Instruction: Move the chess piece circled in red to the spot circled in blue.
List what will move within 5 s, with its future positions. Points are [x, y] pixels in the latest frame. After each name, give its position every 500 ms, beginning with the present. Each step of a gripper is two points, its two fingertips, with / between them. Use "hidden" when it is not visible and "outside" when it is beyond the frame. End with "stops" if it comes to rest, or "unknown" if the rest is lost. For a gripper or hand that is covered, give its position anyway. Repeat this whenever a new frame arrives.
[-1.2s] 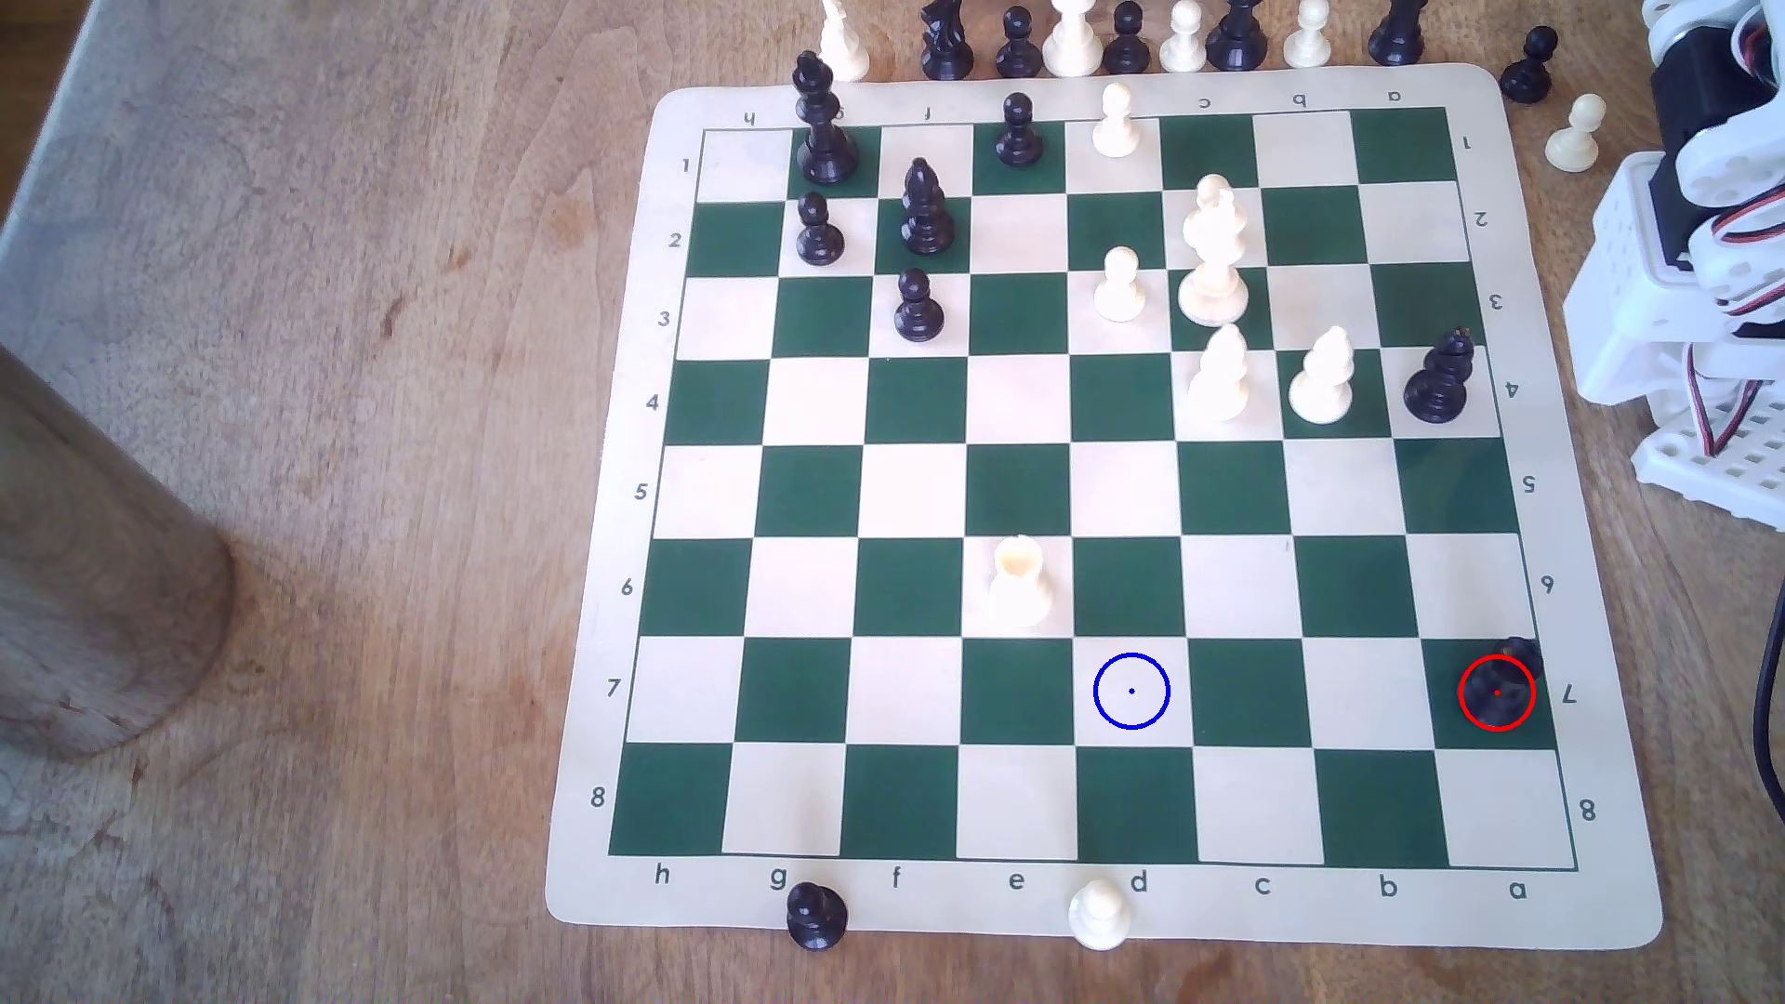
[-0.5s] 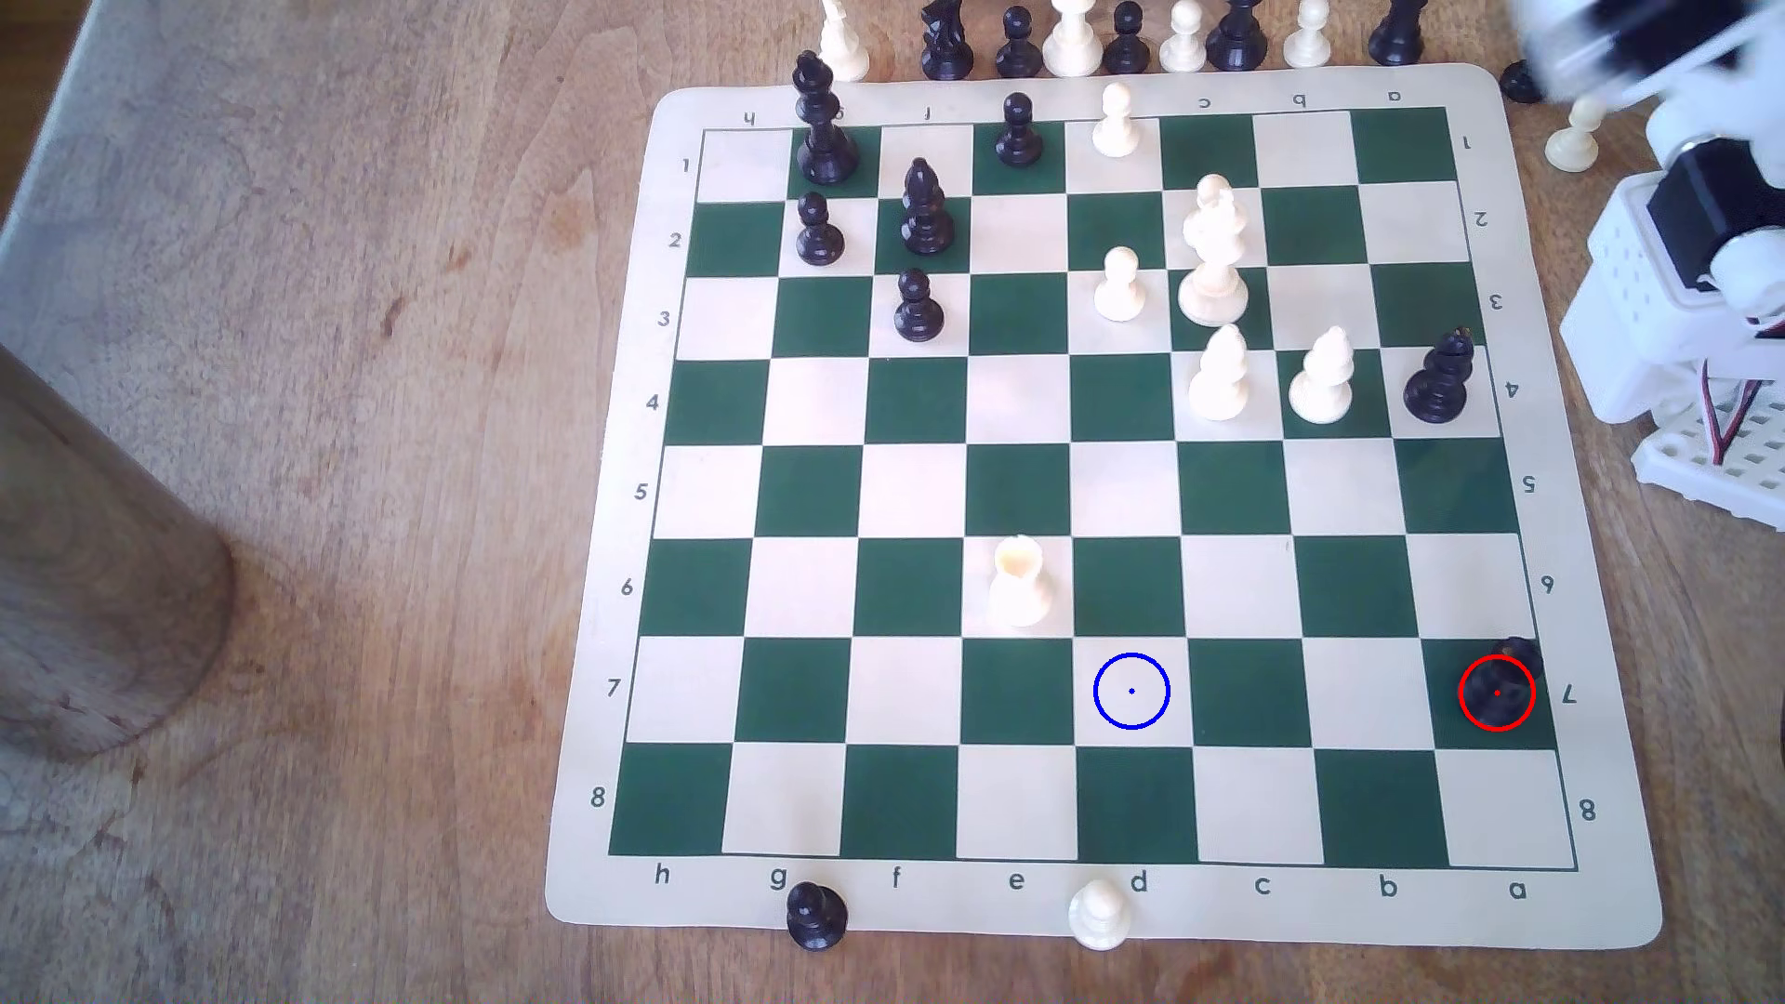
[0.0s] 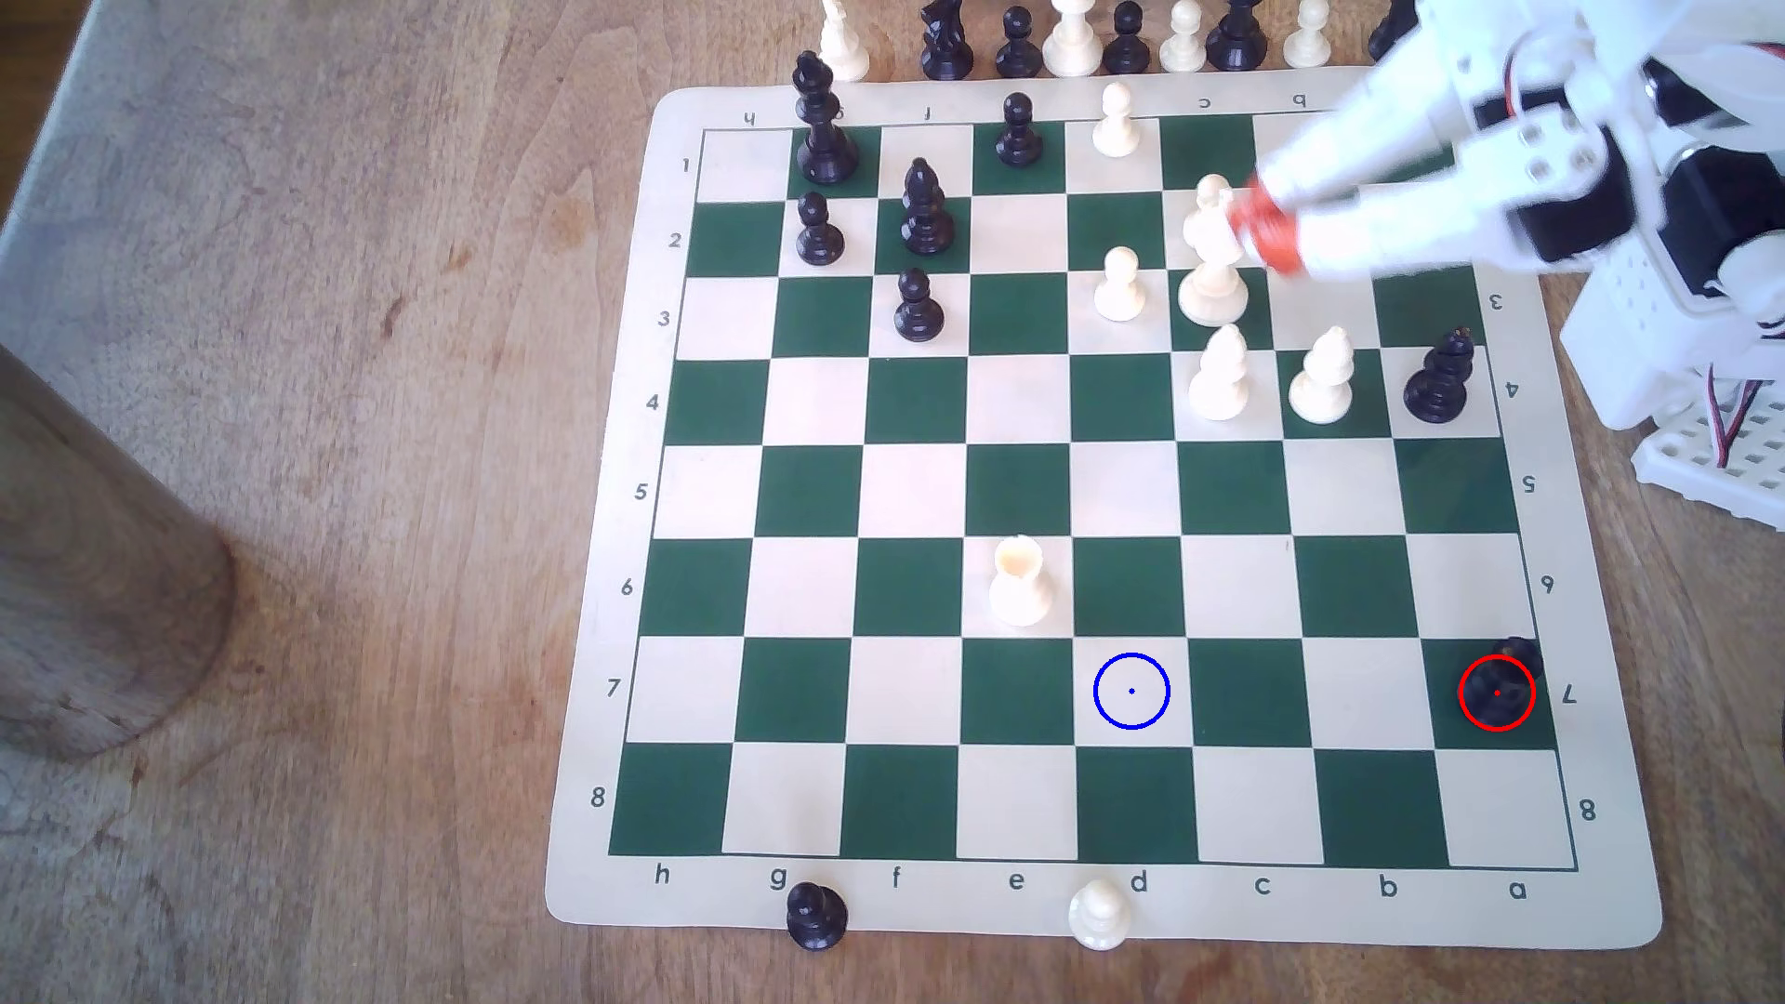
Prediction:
black rook: [1503, 681] [1503, 681] [1503, 681] [1503, 680] [1502, 679] [1501, 678] [1506, 669] [1402, 684] [1215, 697] [1135, 685] [1132, 673]
gripper: [1239, 237]/[1239, 238] [1470, 415]/[1524, 479] [1514, 522]/[1588, 590] [1508, 601]/[1580, 665] [1504, 646]/[1561, 696] [1486, 661]/[1526, 698] [1481, 658]/[1505, 680] [1454, 624]/[1480, 649] [1172, 677]/[1187, 705] [1113, 656]/[1125, 682] [1117, 652]/[1132, 684]

